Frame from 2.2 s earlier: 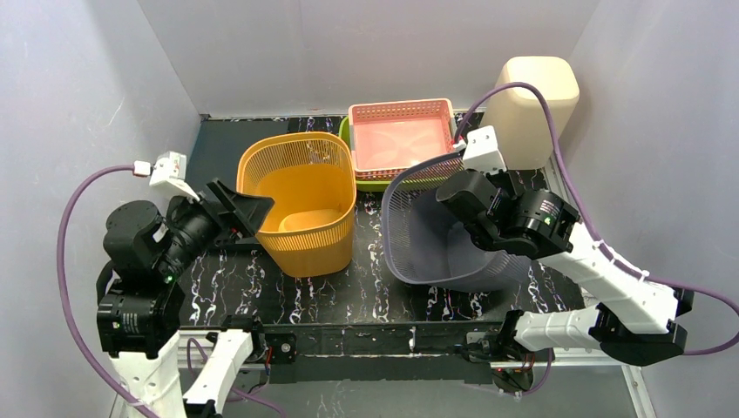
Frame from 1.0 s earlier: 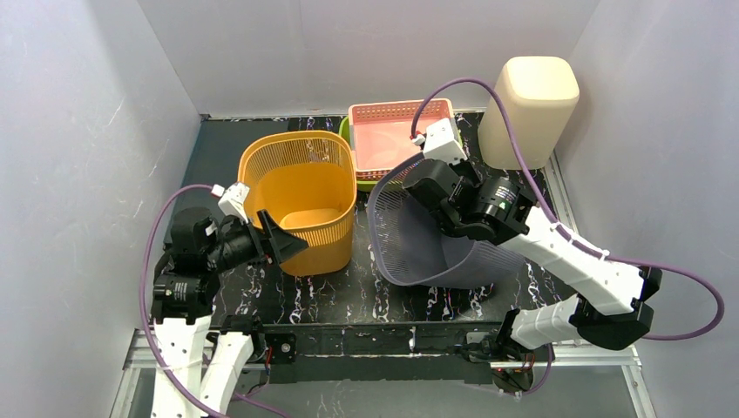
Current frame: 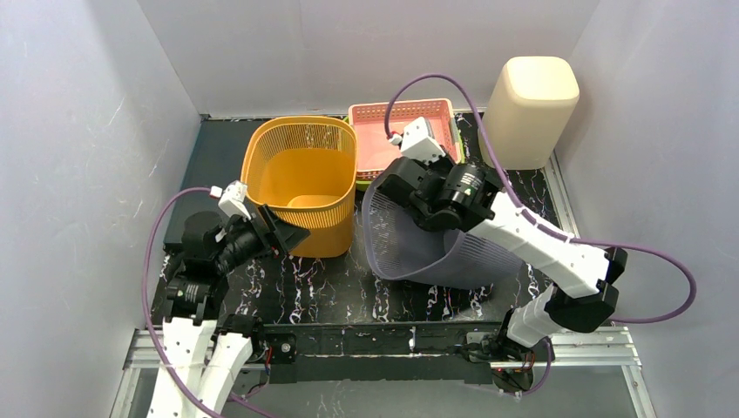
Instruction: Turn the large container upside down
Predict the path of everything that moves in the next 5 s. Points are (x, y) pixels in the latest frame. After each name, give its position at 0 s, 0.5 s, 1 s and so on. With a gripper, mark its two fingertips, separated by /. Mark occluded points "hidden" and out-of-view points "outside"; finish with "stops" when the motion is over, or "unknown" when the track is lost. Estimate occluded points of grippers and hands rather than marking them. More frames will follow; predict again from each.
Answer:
grey-purple slotted bin: (440, 227) (471, 248) (490, 260) (488, 261) (484, 260) (472, 259) (459, 257) stops
robot's left gripper: (292, 235)/(309, 230) (292, 243)/(308, 238) (292, 254)/(307, 250) (298, 259)/(313, 255) (322, 264)/(339, 264) (342, 256)/(362, 258) (349, 255)/(369, 256) (366, 260)/(389, 264) (380, 257)/(404, 262) (384, 254)/(411, 258) (387, 256)/(412, 260)
robot's right gripper: (458, 172)/(458, 172) (432, 195)/(432, 195) (440, 221)/(440, 221) (433, 219)/(433, 219) (439, 216)/(439, 216) (430, 211)/(433, 209) (388, 214)/(409, 210) (432, 195)/(466, 194) (499, 186)/(536, 190) (508, 196)/(541, 209) (500, 196)/(527, 213)

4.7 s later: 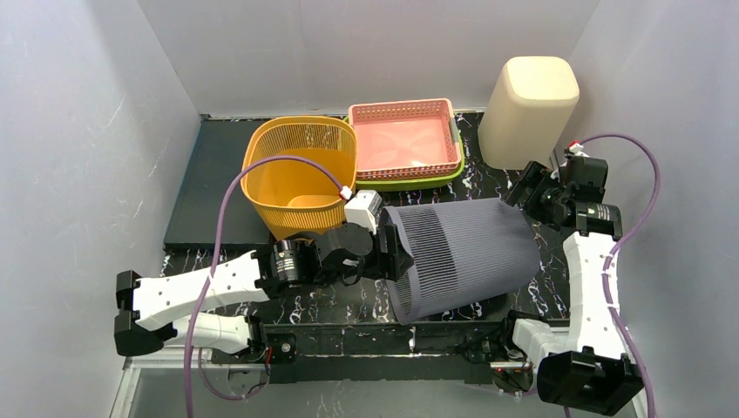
grey-purple slotted bin: (458, 256) (458, 256) (456, 257) (450, 257) (455, 242) (464, 230) (461, 225) (455, 223) (444, 220) (438, 223) (438, 227)
robot's left gripper: (386, 255)/(412, 259) (389, 258)/(412, 262) (393, 259)/(412, 262) (396, 262)/(410, 264) (396, 265)/(409, 268) (404, 276)/(417, 279) (403, 283)/(415, 286) (401, 289)/(413, 291) (394, 288)/(406, 290) (389, 293)/(401, 295) (390, 292)/(402, 294)
robot's right gripper: (504, 197)/(533, 213) (497, 194)/(522, 211) (502, 200)/(528, 218) (492, 204)/(509, 217) (498, 188)/(512, 199) (503, 167)/(518, 177) (490, 160)/(505, 165) (479, 165)/(493, 167) (473, 174)/(487, 175) (461, 189)/(475, 187) (458, 201)/(473, 200)

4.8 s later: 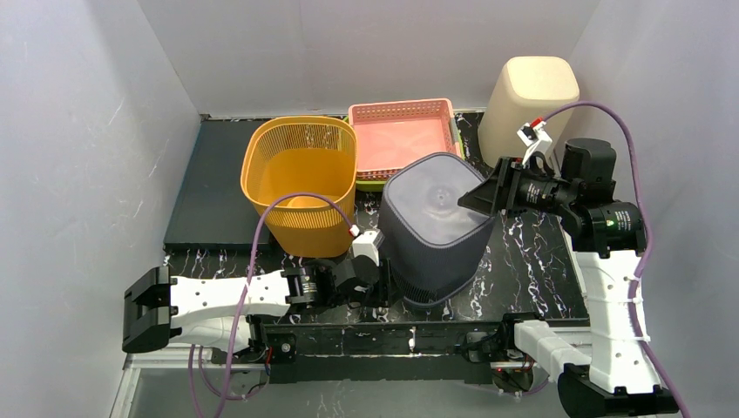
grey-purple slotted bin: (436, 227) (441, 226) (437, 229) (436, 229) (450, 222) (498, 213) (520, 209) (523, 208) (537, 202) (548, 197) (550, 196)
robot's left gripper: (390, 292)/(402, 293) (385, 292)/(400, 295) (354, 279)/(374, 284) (331, 276)/(355, 281) (327, 276)/(351, 281) (337, 278)/(361, 285) stops
robot's right gripper: (459, 199)/(473, 198) (443, 195)/(461, 192) (393, 203)/(424, 187) (395, 209)/(429, 185) (408, 212)/(441, 191) (473, 188)/(513, 180) (468, 170)/(510, 164) (441, 224)/(475, 215) (467, 205)/(505, 199) (477, 197)/(517, 196) (480, 208)/(519, 212)

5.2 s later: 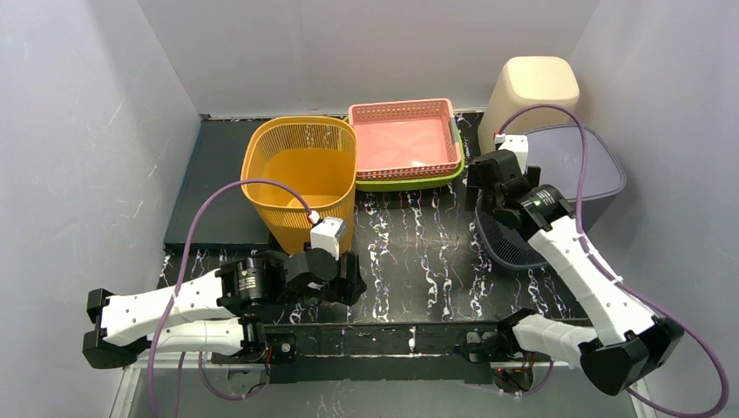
grey-purple slotted bin: (551, 196) (555, 191) (555, 191) (558, 190) (561, 189) stops
orange slotted bin: (301, 186) (301, 186) (301, 186) (301, 186) (301, 186) (301, 186) (301, 186) (309, 185) (329, 191) (355, 203) (380, 214)
robot's left gripper: (339, 277)/(365, 285) (339, 277)/(366, 285) (338, 278)/(365, 285) (339, 273)/(365, 282) (324, 259)/(350, 268) (277, 201)/(317, 206) (227, 183)/(267, 176) (247, 182)/(270, 177) (270, 196)/(273, 195) (291, 217)/(293, 217) (312, 228)/(314, 227)
robot's right gripper: (479, 198)/(517, 201) (482, 180)/(520, 186) (475, 174)/(512, 178) (479, 162)/(515, 166) (452, 159)/(486, 163) (392, 184)/(419, 182) (379, 193)/(405, 191) (381, 198)/(407, 195) (392, 199)/(418, 196) (399, 194)/(425, 193) (406, 192)/(431, 189)

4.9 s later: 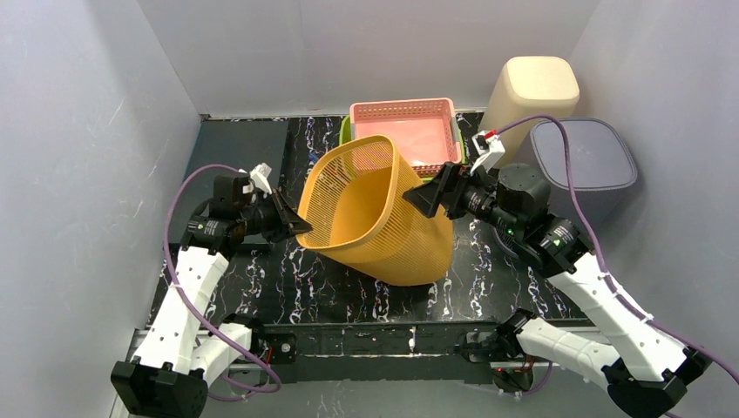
orange slotted bin: (378, 214) (396, 216) (404, 222) (401, 225) (386, 231) (375, 240) (375, 239) (375, 238) (372, 237) stops
robot's left gripper: (310, 228)/(311, 227) (324, 234)/(326, 233) (335, 251)/(337, 249) (337, 261)/(339, 259) (322, 275)/(328, 270) (306, 276)/(321, 267) (276, 259)/(302, 247) (274, 243)/(301, 235) (295, 247)/(312, 242) (303, 245)/(312, 243) (308, 244)/(315, 242)
robot's right gripper: (405, 192)/(430, 189) (407, 186)/(432, 183) (397, 187)/(421, 183) (395, 189)/(419, 185) (396, 197)/(424, 195) (397, 200)/(427, 198) (409, 205)/(442, 204) (420, 202)/(454, 203) (409, 206)/(441, 208) (410, 219)/(440, 222) (411, 221)/(434, 223)

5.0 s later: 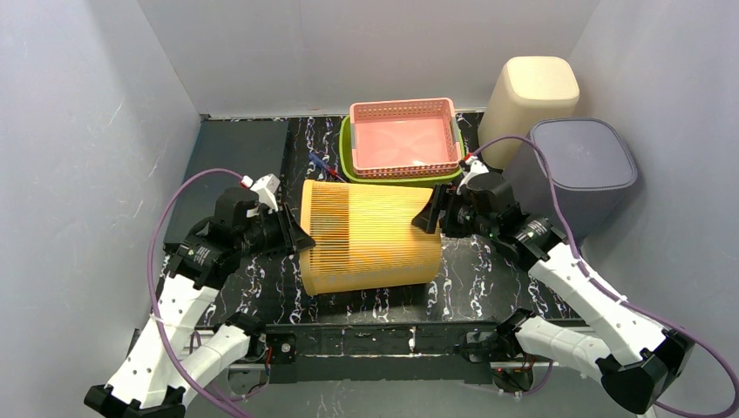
orange slotted bin: (369, 236) (372, 234) (379, 225) (375, 213) (357, 196) (335, 200) (335, 200) (335, 200) (347, 202) (384, 209) (394, 211)
robot's left gripper: (309, 244)/(315, 242) (311, 243)/(317, 241) (315, 242)/(321, 240) (313, 241)/(319, 238) (310, 256)/(316, 253) (309, 258)/(316, 255) (280, 243)/(294, 239) (264, 173)/(301, 170) (280, 169)/(311, 168) (329, 193)/(351, 193) (311, 189)/(341, 187)
robot's right gripper: (412, 221)/(434, 223) (416, 216)/(438, 219) (419, 198)/(441, 201) (407, 185)/(431, 184) (355, 208)/(376, 200) (343, 215)/(366, 208) (363, 191)/(396, 188) (382, 196)/(414, 196) (380, 198)/(412, 197) (387, 185)/(421, 181) (396, 184)/(430, 179)

